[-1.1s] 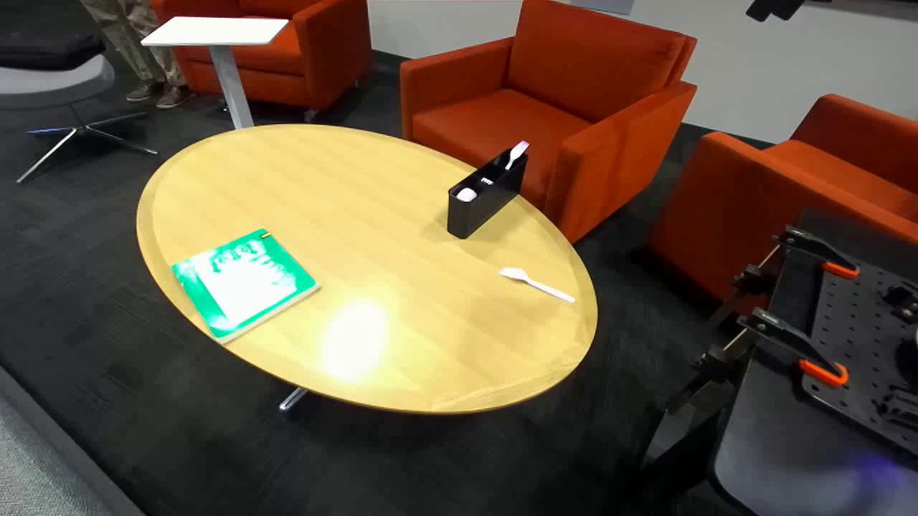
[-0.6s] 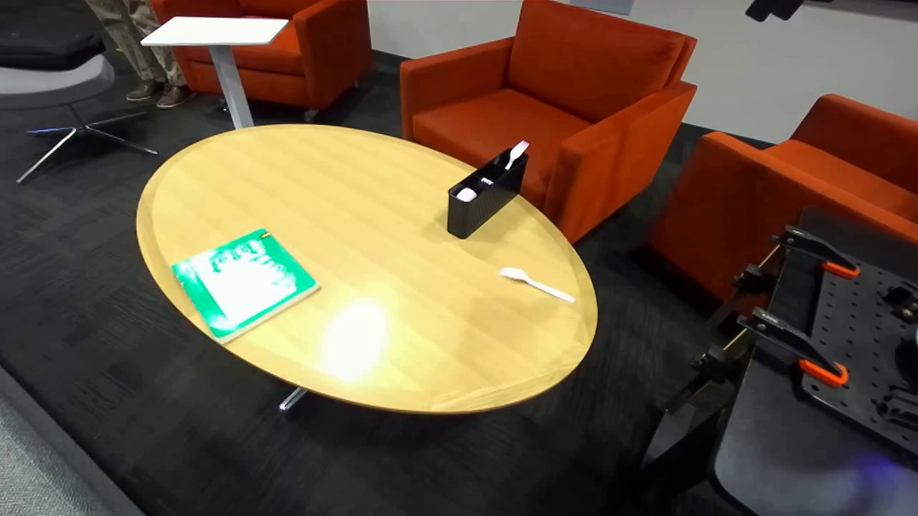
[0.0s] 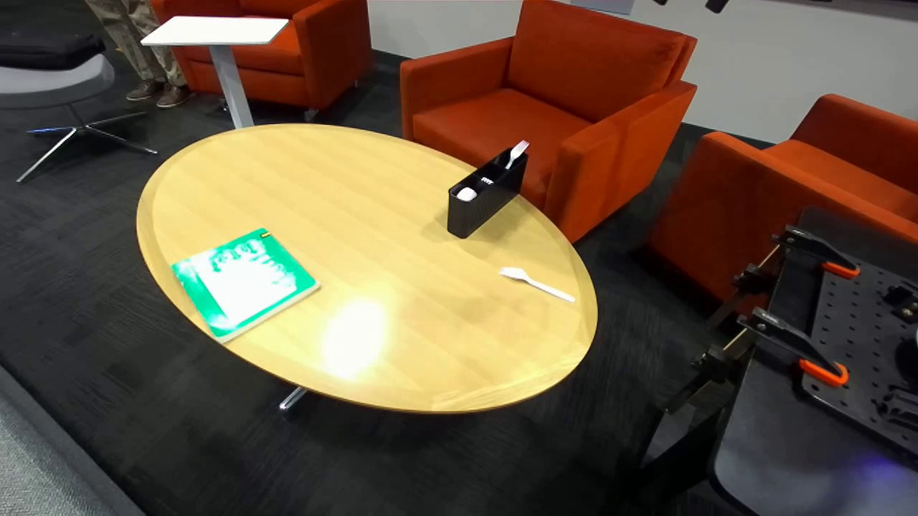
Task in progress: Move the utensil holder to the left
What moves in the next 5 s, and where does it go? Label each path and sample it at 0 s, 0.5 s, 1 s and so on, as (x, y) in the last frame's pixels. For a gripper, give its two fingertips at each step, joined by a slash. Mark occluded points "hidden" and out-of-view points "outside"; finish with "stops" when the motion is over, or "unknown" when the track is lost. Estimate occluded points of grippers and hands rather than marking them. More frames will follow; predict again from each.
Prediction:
gripper: (712, 4)/outside (620, 43)/(565, 32) (567, 97)/(519, 83) (558, 131)/(515, 118) (556, 136)/(514, 123) (539, 160)/(503, 144) (531, 177)/(499, 160) (527, 189)/(497, 172) (514, 195)/(498, 185) (503, 191)/(502, 190) (501, 186)/(499, 186)

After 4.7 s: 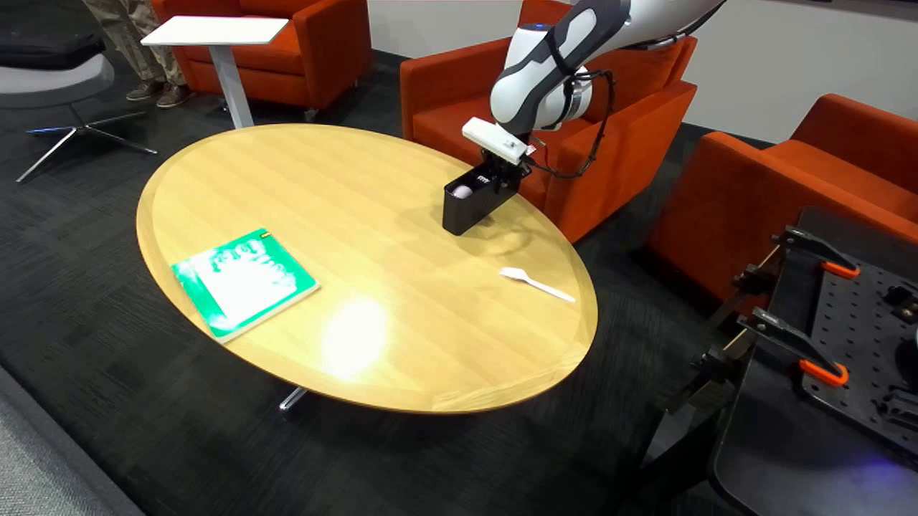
black utensil holder: (482, 192) (481, 184) (478, 199) (453, 246) (436, 278) (433, 290) (427, 296) (422, 300) stops
gripper: (502, 191)/(501, 190) (500, 182)/(499, 181) (498, 192)/(497, 191) (475, 232)/(473, 232) (449, 260)/(447, 260) (448, 272)/(446, 272) (442, 281)/(440, 281) (435, 284)/(433, 284) (434, 286)/(429, 286) (441, 276)/(408, 278) (465, 249)/(414, 250)

